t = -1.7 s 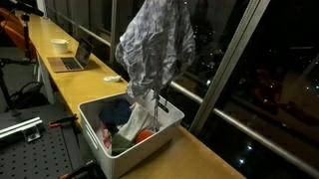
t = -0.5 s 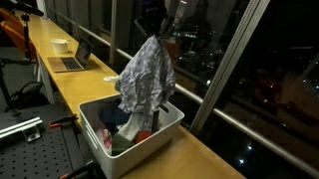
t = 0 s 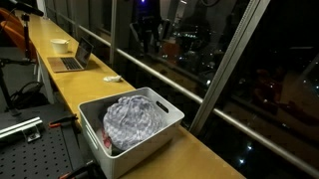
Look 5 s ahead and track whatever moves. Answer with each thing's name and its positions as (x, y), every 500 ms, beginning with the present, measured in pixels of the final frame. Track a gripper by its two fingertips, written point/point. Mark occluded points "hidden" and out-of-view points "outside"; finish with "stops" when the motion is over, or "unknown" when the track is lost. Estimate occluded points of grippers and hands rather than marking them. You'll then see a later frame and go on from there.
gripper: (157, 53)/(148, 53) (157, 43)/(138, 44) (141, 46)/(125, 47) (131, 52)/(117, 52) (127, 57)/(114, 58) (125, 62)/(112, 63) (128, 61)/(116, 63) (131, 64)/(120, 66) (130, 70)/(118, 72) (129, 72)/(118, 74) (128, 76)/(117, 77)

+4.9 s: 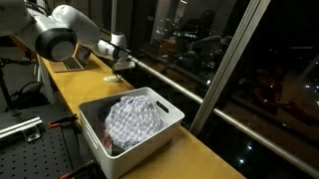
gripper: (128, 75)/(118, 77) (124, 77)/(113, 79) (122, 78)/(116, 79) (125, 80)/(124, 80) (129, 75)/(125, 75) (129, 67)/(118, 67) (124, 71)/(113, 70) (117, 72)/(106, 71) (114, 73)/(102, 73) (115, 74)/(104, 74) (116, 77)/(105, 77)

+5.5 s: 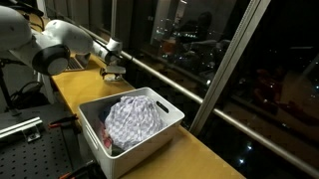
small crumpled white cloth: (114, 78) (114, 78) (117, 78) (121, 79) (125, 80) (134, 75) (143, 72) (147, 71) (147, 76) (148, 89) (143, 96)
gripper: (115, 79)/(104, 79) (115, 79)/(104, 79) (114, 80)/(108, 80) (114, 81)/(114, 81) (121, 78)/(121, 78) (132, 68)/(132, 68) (142, 68)/(141, 68) (147, 62)/(147, 62) (147, 67)/(146, 67) (150, 81)/(146, 80) (160, 90)/(147, 87)

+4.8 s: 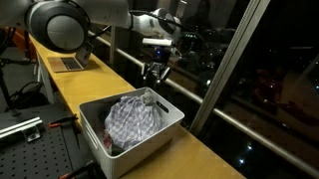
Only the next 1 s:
small crumpled white cloth: (147, 97) (139, 94) (139, 94)
gripper: (155, 88)/(145, 86) (167, 88)/(152, 85) (170, 85)/(155, 81)

